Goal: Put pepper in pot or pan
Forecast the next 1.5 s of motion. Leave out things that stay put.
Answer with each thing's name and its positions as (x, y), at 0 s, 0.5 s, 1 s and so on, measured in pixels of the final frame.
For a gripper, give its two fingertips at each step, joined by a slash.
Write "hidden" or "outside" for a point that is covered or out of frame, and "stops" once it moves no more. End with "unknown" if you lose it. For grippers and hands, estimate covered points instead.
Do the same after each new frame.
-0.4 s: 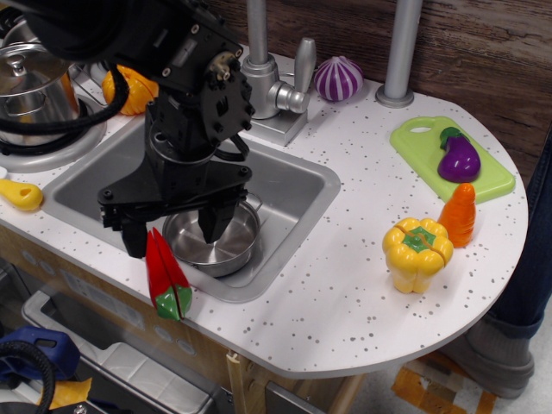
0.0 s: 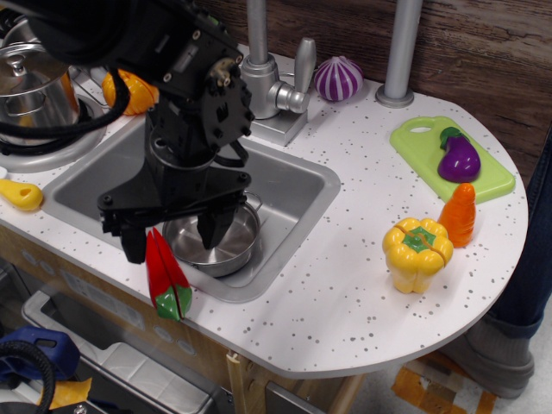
red chili pepper with green stem: (167, 278) (168, 277) (170, 274) (193, 211)
black robot gripper: (136, 262)/(210, 248) (136, 298)/(203, 280) (146, 298)/(195, 285) (169, 231)/(216, 219)

